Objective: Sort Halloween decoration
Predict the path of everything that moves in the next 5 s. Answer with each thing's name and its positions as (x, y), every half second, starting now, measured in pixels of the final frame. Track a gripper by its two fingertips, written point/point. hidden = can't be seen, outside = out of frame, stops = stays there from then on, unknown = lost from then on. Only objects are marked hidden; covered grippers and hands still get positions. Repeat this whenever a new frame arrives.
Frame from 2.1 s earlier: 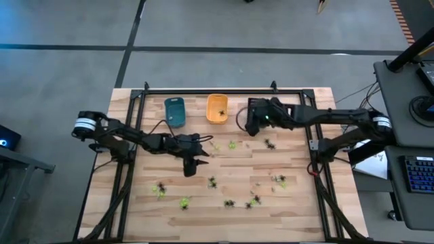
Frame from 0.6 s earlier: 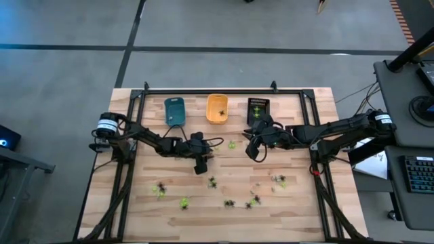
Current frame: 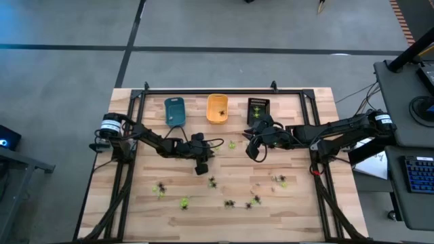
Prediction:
small translucent toy spider: (213, 156) (212, 155) hidden hidden hidden hidden (171, 118) hidden hidden hidden hidden
robot's left gripper: (213, 154)/(213, 156) (212, 155)/(212, 155) (192, 131)/(192, 131) (173, 111)/(173, 111) (174, 105)/(177, 108) (176, 104)/(179, 108) (189, 102)/(191, 106) (195, 110)/(197, 115) stops
robot's right gripper: (242, 134)/(243, 132) (242, 135)/(243, 133) (242, 135)/(243, 133) (242, 135)/(243, 133) (242, 136)/(243, 134) (243, 139)/(244, 137) (263, 150)/(264, 149) (278, 147)/(280, 146) (272, 144)/(275, 142) stops

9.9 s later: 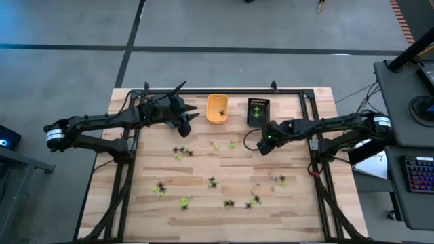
robot's right gripper: (266, 145)/(269, 143) (265, 146)/(268, 144) (264, 147)/(266, 145) (266, 145)/(270, 142) (266, 147)/(271, 144) (268, 145)/(269, 145) (269, 144)/(269, 144) (260, 136)/(261, 136) (230, 106)/(230, 106) (219, 95)/(219, 95) (218, 97)/(218, 96)

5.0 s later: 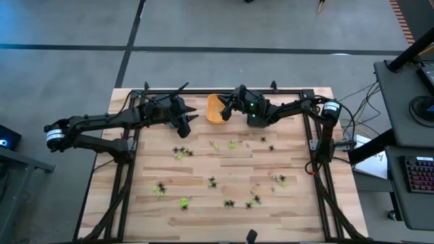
robot's left gripper: (196, 110)/(198, 115) (196, 110)/(198, 115) (194, 115)/(196, 120) (183, 135)/(185, 138) (173, 147)/(176, 150) (171, 153)/(174, 156) (173, 154)/(177, 157) (174, 154)/(178, 157) (176, 155)/(177, 155) (176, 154)/(176, 154) (174, 158)/(174, 158)
robot's right gripper: (218, 97)/(218, 96) (217, 98)/(219, 95) (221, 103)/(223, 99) (230, 116)/(231, 112) stops

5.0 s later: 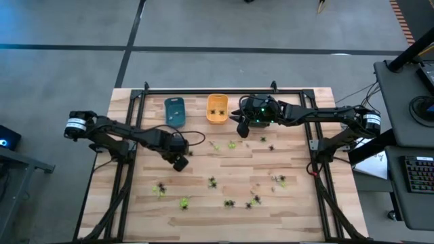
robot's left gripper: (174, 158)/(174, 158) (174, 157)/(177, 160) (173, 157)/(175, 160) (173, 159)/(174, 160) (176, 159)/(176, 159) (179, 132)/(179, 133) (175, 113)/(175, 113) (175, 112)/(177, 114) (176, 111)/(179, 115) (184, 128)/(185, 133) (190, 151)/(189, 156)
robot's right gripper: (230, 117)/(231, 114) (230, 117)/(231, 114) (230, 117)/(231, 114) (230, 117)/(231, 114) (230, 118)/(231, 115) (229, 120)/(230, 117) (229, 120)/(230, 117) (229, 120)/(230, 117) (230, 121)/(231, 118) (230, 121)/(231, 118) (228, 138)/(228, 135)

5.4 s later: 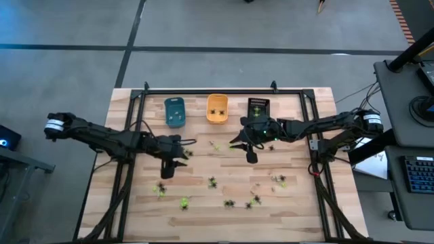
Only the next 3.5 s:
robot's left gripper: (187, 160)/(186, 166) (182, 158)/(181, 165) (182, 155)/(182, 162) (185, 157)/(184, 163) (184, 159)/(184, 162) (184, 161)/(184, 161) (193, 155)/(193, 155) (204, 146)/(204, 146)
robot's right gripper: (230, 146)/(230, 143) (229, 145)/(229, 142) (229, 145)/(229, 142) (229, 145)/(229, 142) (229, 145)/(229, 142) (229, 145)/(229, 142) (228, 144)/(228, 141) (219, 142)/(218, 139)

